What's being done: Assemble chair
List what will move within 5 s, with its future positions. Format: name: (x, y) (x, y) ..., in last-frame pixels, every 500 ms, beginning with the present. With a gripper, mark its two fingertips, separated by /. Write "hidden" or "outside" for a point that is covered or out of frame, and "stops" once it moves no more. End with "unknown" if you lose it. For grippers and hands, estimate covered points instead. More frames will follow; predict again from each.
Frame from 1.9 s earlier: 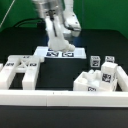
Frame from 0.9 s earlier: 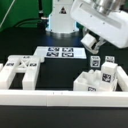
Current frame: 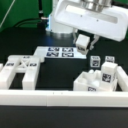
white chair leg: (82, 44) (85, 46) (85, 49) (79, 51) (72, 50) (75, 52) (81, 54) (83, 56) (84, 61) (86, 65) (86, 66)
white chair seat: (95, 84) (95, 84) (95, 84) (95, 84) (95, 84) (95, 84) (95, 84) (95, 84) (95, 84) (96, 83) (97, 82)
white chair leg: (108, 76) (108, 76) (108, 76) (108, 76) (108, 76) (108, 76) (108, 76) (108, 76) (108, 76) (109, 75) (111, 73)
gripper: (79, 45)/(88, 48) (84, 47)/(94, 48) (81, 49)/(91, 50) (72, 51)/(82, 53) (63, 49)/(74, 51) (68, 52)/(80, 54) (79, 54)/(91, 55) (75, 54)/(87, 55) (78, 63)/(89, 64) (79, 66)/(90, 67) (80, 68)/(91, 70)

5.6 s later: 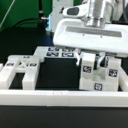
white chair leg: (88, 67) (89, 67) (87, 67) (86, 67) (86, 67) (86, 67) (86, 67) (86, 67) (84, 67) (83, 68) (87, 67)
white chair seat: (99, 80) (101, 81) (99, 81) (98, 81) (98, 81) (98, 81) (98, 81) (98, 81) (96, 80) (96, 80) (102, 81)
white chair leg: (113, 71) (115, 70) (113, 71) (113, 71) (113, 71) (113, 71) (113, 71) (113, 71) (111, 70) (110, 71) (117, 70)
gripper: (83, 67)/(94, 69) (79, 68)/(97, 71) (67, 57)/(94, 60) (67, 48)/(95, 49) (66, 52)/(93, 53) (68, 53)/(95, 55) (66, 53)/(93, 56) (67, 57)/(94, 61) (72, 60)/(94, 63) (76, 63)/(88, 64) (80, 61)/(90, 64)

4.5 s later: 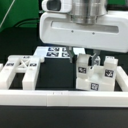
white chair leg: (83, 68) (87, 67) (90, 69) (93, 72) (95, 73) (95, 73) (95, 73) (95, 73) (95, 73) (95, 73) (95, 74)
white chair seat: (96, 80) (102, 81) (105, 82) (106, 83) (107, 84) stops
white chair leg: (110, 71) (117, 70) (120, 72) (122, 74) (122, 75) stops
gripper: (76, 63)/(88, 64) (80, 61)/(90, 64) (81, 60)/(86, 64) (88, 60)/(88, 64) (91, 61)/(89, 65) (88, 59)/(95, 69) (85, 59)/(104, 68) (82, 62)/(108, 68) (83, 64)/(112, 67) (85, 65)/(102, 67) (88, 66)/(100, 68)

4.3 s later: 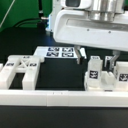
white chair leg: (95, 73) (95, 74) (95, 75) (95, 75) (96, 76) (96, 76) (96, 76) (96, 76) (96, 76) (96, 76) (93, 76)
white chair leg: (122, 75) (122, 75) (122, 75) (122, 75) (123, 77) stops
gripper: (83, 64)/(106, 67) (88, 66)/(100, 68) (87, 66)/(99, 69) (86, 65)/(96, 69) (88, 65)/(91, 68) (89, 65)/(89, 68) (86, 63)/(95, 71) (86, 64)/(108, 71) (83, 64)/(110, 70) (84, 65)/(111, 70) (71, 61)/(98, 66)

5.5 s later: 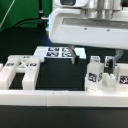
white chair leg: (95, 76) (95, 76) (95, 76) (95, 76) (95, 76) (95, 76) (92, 76) (95, 77) (96, 77) stops
gripper: (79, 64)/(108, 67) (77, 65)/(106, 68) (79, 65)/(107, 69) (81, 64)/(107, 70) (88, 66)/(111, 73) (88, 67)/(102, 72) (86, 69)/(96, 72) (90, 68)/(95, 71) (93, 67)/(93, 71) (92, 67)/(96, 73) (90, 68)/(106, 77)

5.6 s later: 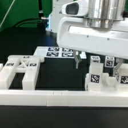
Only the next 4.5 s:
gripper: (82, 69)/(109, 75) (81, 70)/(110, 74) (90, 71)/(102, 73) (89, 70)/(100, 74) (89, 70)/(96, 74) (91, 69)/(94, 73) (96, 69)/(92, 72) (94, 67)/(91, 73) (91, 66)/(97, 75) (89, 67)/(109, 74)

